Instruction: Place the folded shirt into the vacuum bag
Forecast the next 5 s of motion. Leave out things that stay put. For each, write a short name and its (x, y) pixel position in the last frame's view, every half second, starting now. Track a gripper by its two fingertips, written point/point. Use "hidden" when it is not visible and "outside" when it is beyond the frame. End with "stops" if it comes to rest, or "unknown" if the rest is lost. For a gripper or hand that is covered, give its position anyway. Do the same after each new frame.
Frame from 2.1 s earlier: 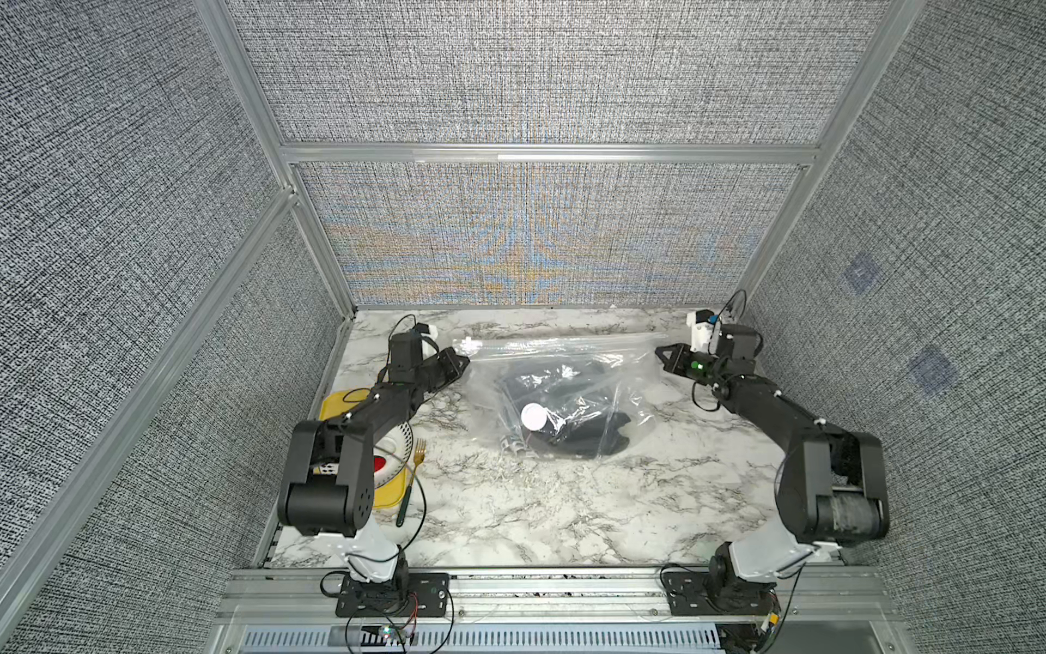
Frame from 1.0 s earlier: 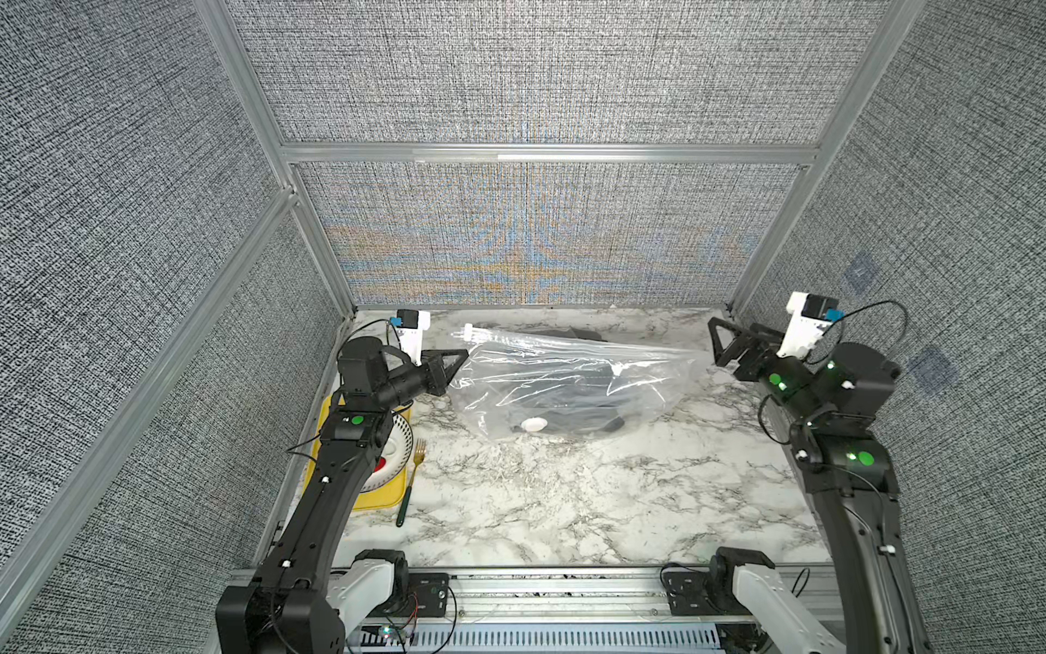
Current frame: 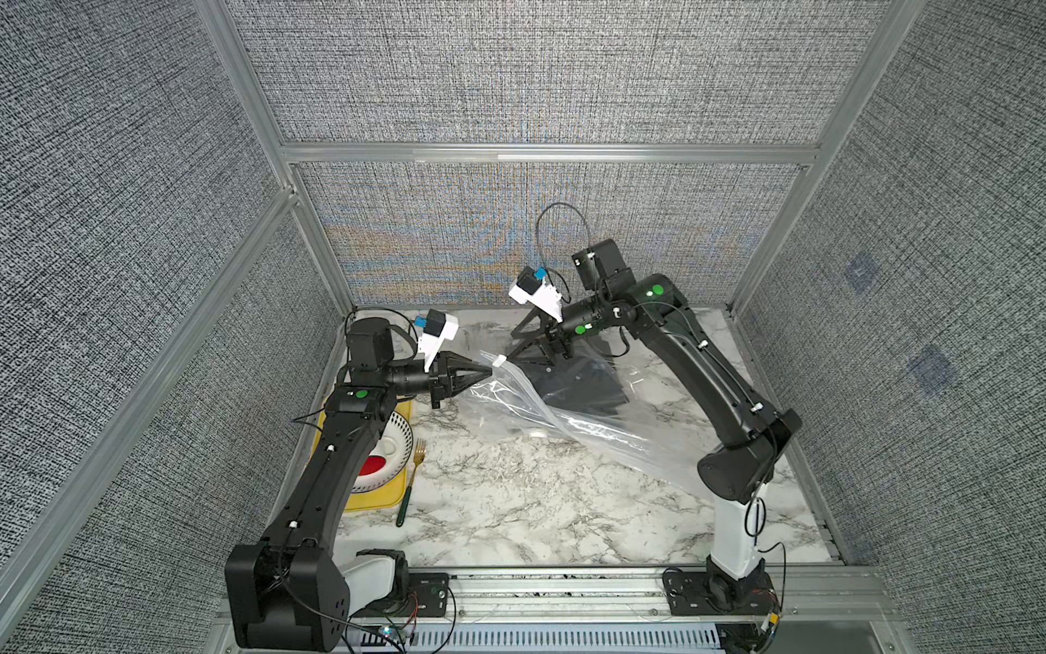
robot's left gripper: (490, 370)/(491, 371) (490, 366)/(490, 367) (490, 365)/(490, 365) (490, 365)/(490, 365) (490, 365)/(490, 365) (489, 365)/(490, 366) (489, 365)/(490, 366) (487, 362)/(490, 369) (488, 347)/(491, 357) (492, 356)/(492, 360) (492, 360)/(493, 360)
robot's right gripper: (511, 357)/(515, 335) (517, 375)/(519, 352) (492, 362)/(495, 343) (490, 358)/(492, 349) (495, 359)/(496, 355) (494, 361)/(496, 352) (492, 358)/(493, 352) (494, 357)/(494, 354) (500, 360)/(500, 358) stops

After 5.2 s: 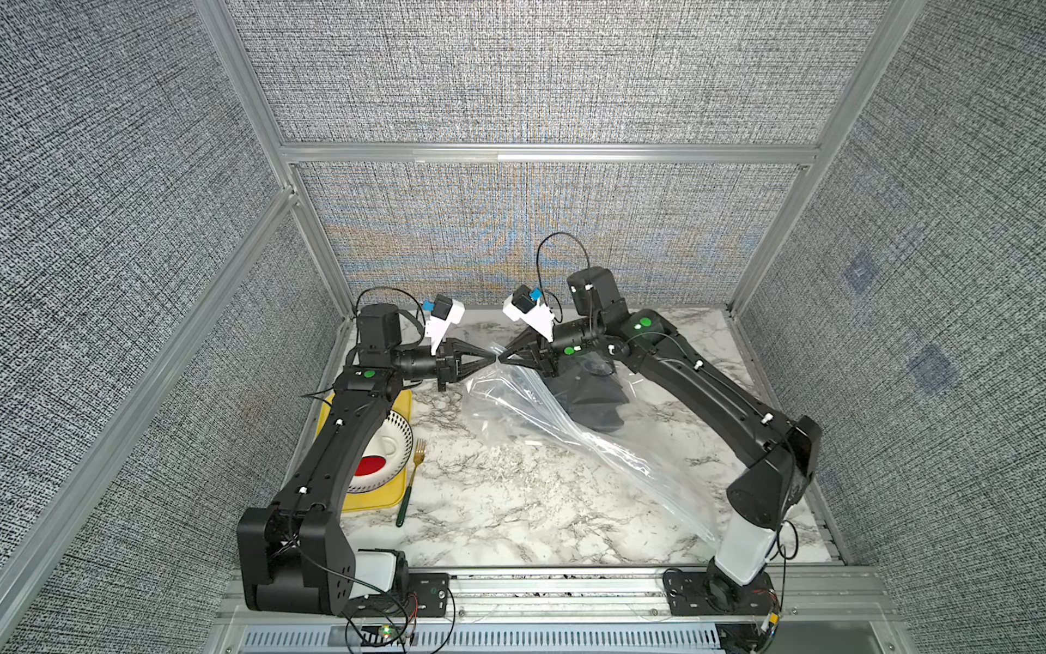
clear plastic vacuum bag: (579, 419) (577, 415) (569, 410) (557, 399) (545, 393) (533, 390) (525, 385) (520, 382) (517, 380) stops
folded dark grey shirt: (569, 381) (567, 381) (562, 379) (554, 376) (548, 374) (545, 373) stops
robot's left gripper: (492, 355)/(492, 356) (489, 348)/(489, 348) (480, 340)/(480, 340) (460, 328)/(460, 328) (446, 321)/(446, 321) (430, 311)/(430, 311) (418, 309)/(418, 309) (411, 310)/(411, 310) (407, 306)/(407, 305) (405, 295)/(406, 295) (406, 292)/(406, 292)
robot's right gripper: (502, 359)/(503, 356) (509, 359)/(510, 356) (518, 365)/(519, 362) (527, 369)/(528, 366) (535, 378)/(536, 376) (540, 383)/(542, 380) (547, 393)/(548, 391) (555, 406)/(557, 403) (570, 417)/(573, 414) stops

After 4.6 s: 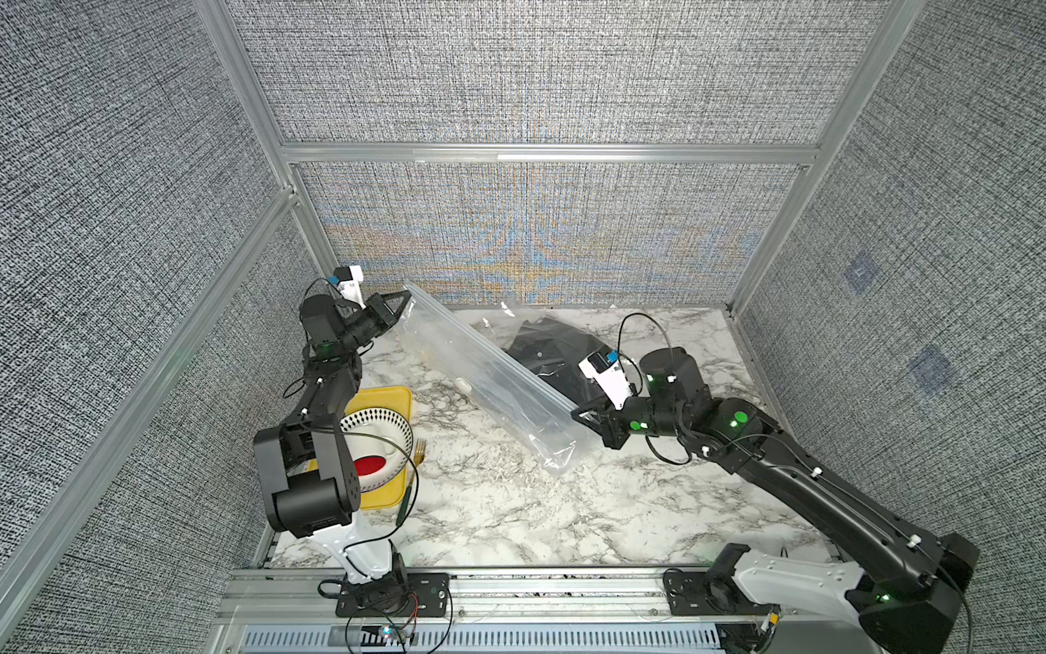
clear plastic vacuum bag: (513, 374) (513, 374) (507, 357) (501, 345) (498, 343) (473, 385) (457, 409) stops
robot's left gripper: (405, 294)/(406, 293) (406, 293)/(406, 292) (395, 280)/(395, 280) (394, 254)/(394, 254) (387, 260)/(387, 259) (351, 291)/(377, 277) (365, 318)/(410, 304) (368, 362)/(416, 352) (376, 403)/(421, 394) (372, 406)/(418, 400) (368, 413)/(412, 405)
robot's right gripper: (574, 417)/(576, 414) (573, 420)/(576, 418) (559, 433)/(577, 413) (577, 402)/(605, 382) (600, 395)/(630, 383) (602, 397)/(632, 388) (600, 399)/(629, 390) (622, 380)/(659, 368) (677, 380)/(723, 381) (688, 401)/(731, 408) (687, 404)/(729, 414)

